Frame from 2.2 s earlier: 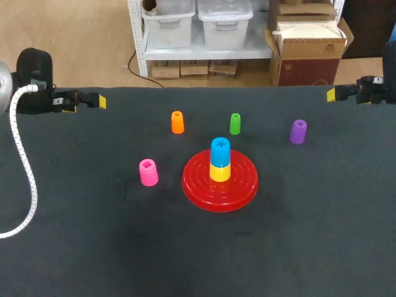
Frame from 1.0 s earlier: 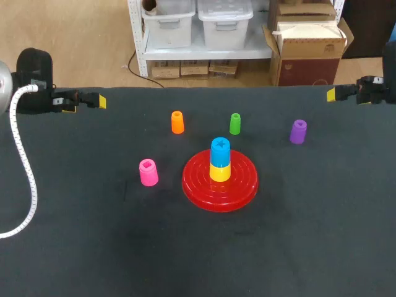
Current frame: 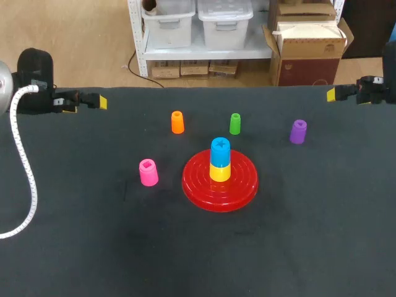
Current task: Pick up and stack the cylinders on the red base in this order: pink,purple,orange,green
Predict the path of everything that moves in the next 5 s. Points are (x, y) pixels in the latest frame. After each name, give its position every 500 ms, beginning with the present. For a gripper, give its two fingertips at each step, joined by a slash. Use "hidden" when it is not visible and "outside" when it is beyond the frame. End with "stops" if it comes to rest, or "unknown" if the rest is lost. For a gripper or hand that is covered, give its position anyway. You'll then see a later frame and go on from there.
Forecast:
robot's left gripper: (76, 108)/(104, 105) (73, 101)/(94, 113) (72, 111)/(76, 138) (66, 103)/(71, 130) (67, 114)/(65, 145) (67, 114)/(69, 147) stops
robot's right gripper: (330, 98)/(358, 100) (330, 98)/(357, 100) (330, 98)/(357, 100) (330, 98)/(357, 100) (330, 98)/(357, 100) (330, 98)/(357, 100) (290, 105)/(317, 100) (203, 122)/(226, 108) (178, 133)/(189, 113) (179, 130)/(184, 113) (162, 146)/(166, 129)

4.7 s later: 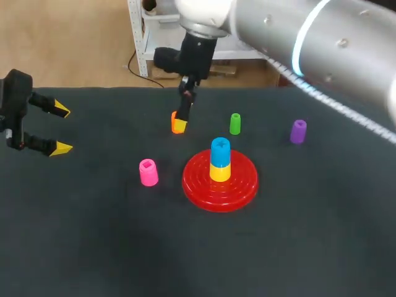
pink cylinder: (148, 173) (148, 173) (148, 173) (148, 173) (148, 173) (152, 167) (162, 152) (172, 137) (206, 131) (227, 130) (225, 134)
robot's right gripper: (179, 130)/(183, 115) (157, 153)/(161, 135) (142, 165)/(150, 144) (142, 173)/(151, 150) (139, 175)/(150, 152) (143, 177)/(154, 155) (148, 171)/(152, 161) (168, 137)/(175, 126) (222, 130)/(230, 121) (223, 126)/(229, 117) (225, 129)/(231, 121)

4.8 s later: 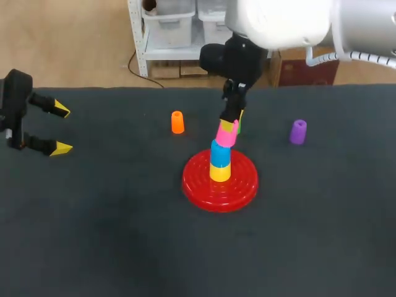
pink cylinder: (227, 132) (222, 137) (217, 141) (214, 142) (217, 140) stops
robot's right gripper: (227, 130)/(234, 122) (218, 134)/(224, 126) (214, 142)/(221, 134) (207, 148)/(219, 136) (203, 129)/(218, 110) (245, 107)/(259, 92) (294, 119)/(303, 106) (303, 127)/(309, 114) (297, 129)/(302, 114) (296, 130)/(302, 116) (297, 132)/(303, 117)

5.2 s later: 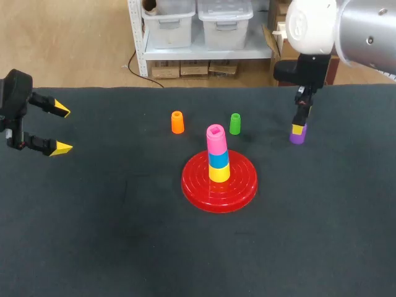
purple cylinder: (298, 132) (298, 132) (298, 132) (295, 127) (286, 116) (278, 106) (241, 99) (212, 98) (205, 100) (211, 115) (213, 122)
robot's right gripper: (297, 133)/(304, 116) (296, 132)/(306, 113) (296, 136)/(308, 115) (297, 135)/(307, 115) (298, 129)/(302, 121) (285, 107)/(288, 99) (235, 92)/(238, 83) (208, 95)/(212, 85) (199, 95)/(205, 86) (207, 113)/(214, 103) (209, 120)/(216, 110)

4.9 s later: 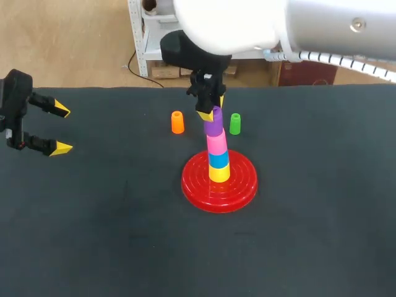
robot's right gripper: (209, 119)/(215, 109) (211, 122)/(217, 113) (214, 120)/(221, 111) (211, 119)/(217, 110) (213, 125)/(220, 116) (210, 129)/(220, 116) (191, 114)/(207, 90) (176, 114)/(188, 92) (169, 125)/(181, 103) (168, 125)/(180, 102) (172, 127)/(184, 104)

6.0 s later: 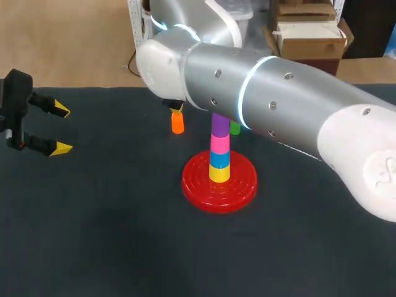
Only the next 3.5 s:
orange cylinder: (178, 123) (178, 123) (178, 123) (178, 120) (181, 107) (197, 74) (212, 72) (217, 89)
robot's right gripper: (177, 112)/(177, 111) (172, 120)/(178, 109) (171, 129)/(182, 107) (174, 124)/(179, 112) (175, 111)/(179, 104) (196, 68)/(201, 61) (209, 64)/(215, 58) (212, 84)/(219, 78)

